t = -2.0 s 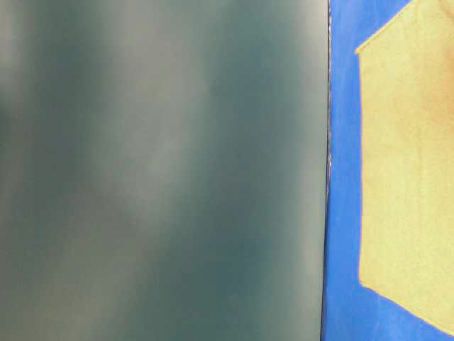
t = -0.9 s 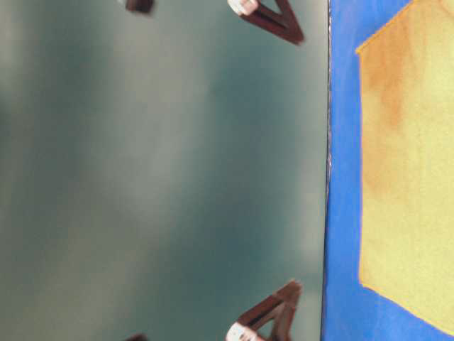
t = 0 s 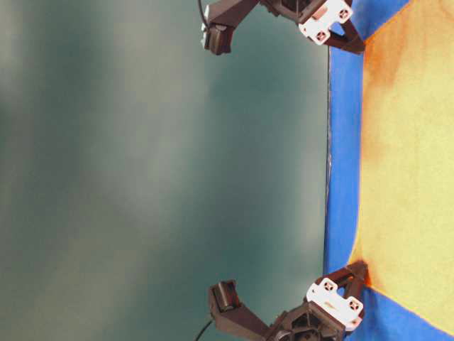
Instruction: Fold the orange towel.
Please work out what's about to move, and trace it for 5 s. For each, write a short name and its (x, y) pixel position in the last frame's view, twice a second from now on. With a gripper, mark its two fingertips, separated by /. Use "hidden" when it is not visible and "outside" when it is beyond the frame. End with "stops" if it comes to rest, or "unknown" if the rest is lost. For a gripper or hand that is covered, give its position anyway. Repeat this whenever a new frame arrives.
orange towel: (413, 163) (409, 163) (399, 164) (393, 166) (413, 166) (431, 167) stops
left gripper: (367, 266)/(362, 262) (357, 269)/(353, 266) (342, 273)/(338, 269) (339, 282)/(335, 278) (385, 310)/(380, 307) (430, 337)/(423, 333) (447, 338)/(428, 324) (415, 326)/(392, 313) (389, 312)/(365, 307) (420, 317)/(401, 313) (430, 322)/(420, 317)
right gripper: (364, 48)/(360, 53) (350, 53)/(346, 57) (331, 57)/(326, 61) (314, 59)/(309, 63) outside outside outside outside (372, 15)/(366, 21) (402, 17)/(397, 24) (419, 13)/(414, 20)

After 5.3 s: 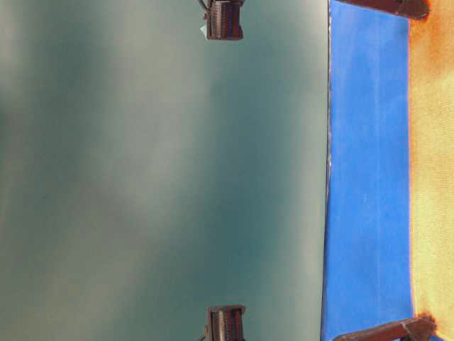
orange towel: (433, 167) (402, 163) (370, 159) (351, 146) (351, 119) (351, 92) (365, 18) (404, 60) (397, 103) (397, 110) (400, 122)
left gripper: (436, 325)/(430, 319) (364, 309)/(358, 304) (293, 293)/(286, 288) (255, 249)/(248, 244) (267, 164)/(258, 157) (279, 79)/(269, 69) (305, 0)/(295, 0) (412, 30)/(398, 21) (443, 123)/(430, 115) (444, 124)/(406, 127) (383, 161)/(344, 161)
right gripper: (428, 11)/(423, 18) (369, 18)/(364, 24) (310, 25)/(305, 31) (270, 44)/(265, 49) (259, 80)/(254, 85) (248, 117)/(243, 121) (270, 60)/(265, 64) (303, 113)/(299, 117) (304, 153)/(299, 158) (304, 154)/(299, 159) (292, 142)/(286, 147)

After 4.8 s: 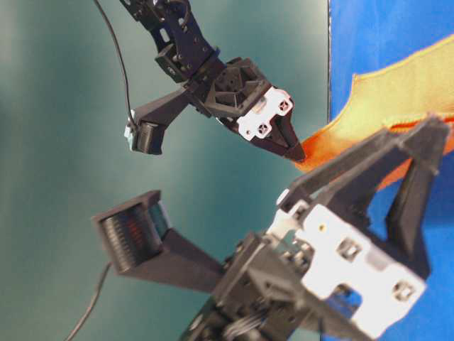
orange towel: (397, 114) (404, 135) (404, 135) (404, 135) (404, 135) (404, 135) (406, 134) (404, 132) (399, 140) (391, 141) (379, 142)
left gripper: (444, 124)/(392, 134) (288, 217)/(272, 204) (254, 290)/(244, 285) (255, 298)/(245, 291) (249, 249)/(241, 244) (318, 196)/(312, 192) (368, 185)/(363, 181) (365, 188)/(361, 185) (345, 190)/(341, 187) (325, 192)/(320, 188) (299, 194)/(294, 190)
right gripper: (304, 154)/(299, 160) (273, 123)/(268, 127) (243, 46)/(235, 50) (255, 26)/(247, 31) (254, 46)/(248, 50) (338, 85)/(333, 90) (371, 85)/(367, 90) (369, 83)/(365, 88) (358, 85)/(354, 89) (340, 86)/(335, 91) (314, 87)/(309, 92)

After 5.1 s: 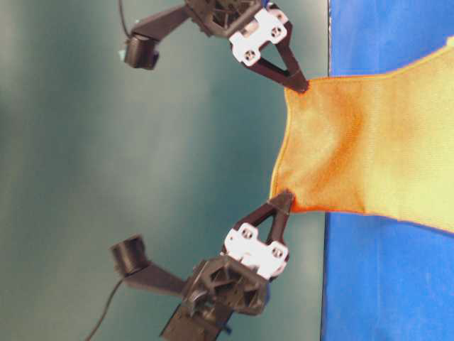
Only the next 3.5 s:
orange towel: (376, 142) (386, 138) (418, 135) stops
left gripper: (293, 195)/(287, 190) (332, 198)/(324, 193) (429, 216)/(421, 211) (445, 221)/(419, 219) (355, 254)/(333, 247) (281, 280)/(266, 267) outside outside
right gripper: (308, 87)/(303, 92) (349, 64)/(344, 69) (417, 50)/(411, 56) (432, 53)/(424, 60) (335, 44)/(327, 52) (255, 37)/(248, 45) outside outside

